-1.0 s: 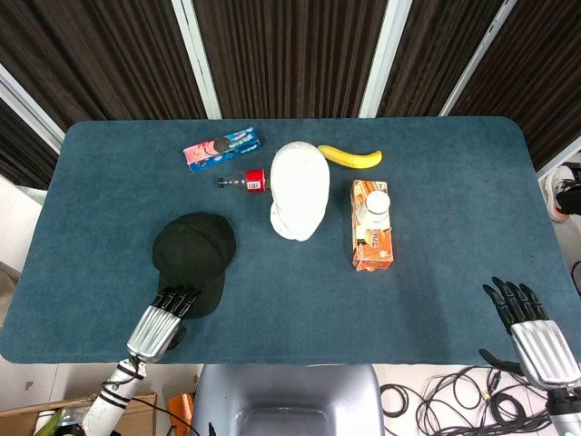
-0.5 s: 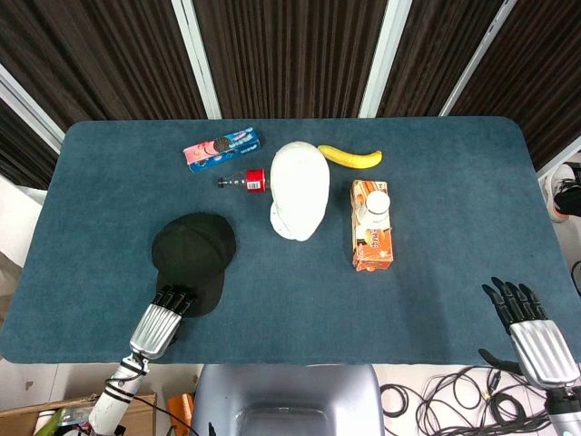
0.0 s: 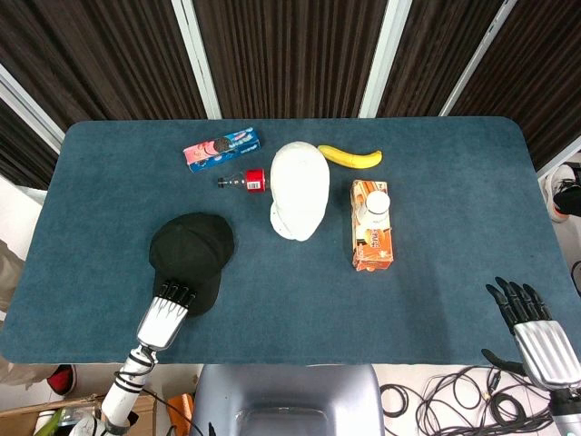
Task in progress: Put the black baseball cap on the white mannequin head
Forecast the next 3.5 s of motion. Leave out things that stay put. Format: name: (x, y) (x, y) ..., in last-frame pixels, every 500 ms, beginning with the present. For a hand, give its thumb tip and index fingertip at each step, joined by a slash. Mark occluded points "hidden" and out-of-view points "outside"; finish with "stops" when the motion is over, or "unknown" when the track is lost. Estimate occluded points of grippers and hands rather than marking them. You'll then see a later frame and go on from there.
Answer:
black baseball cap: (191, 261) (190, 251) (171, 223) (181, 160) (239, 136) (281, 145) (294, 170) (298, 186)
left robot hand: (185, 302)/(195, 293) (183, 292)/(194, 285) (154, 264)/(164, 258) (169, 214)/(181, 208) (236, 190)/(248, 184) (281, 197)/(294, 190) (290, 221)/(302, 215) (292, 238)/(311, 226)
right robot hand: (483, 351)/(487, 285) (483, 351)/(487, 286) (482, 353)/(486, 287) (483, 350)/(486, 285) (487, 347)/(493, 281) (493, 347)/(500, 280) stops

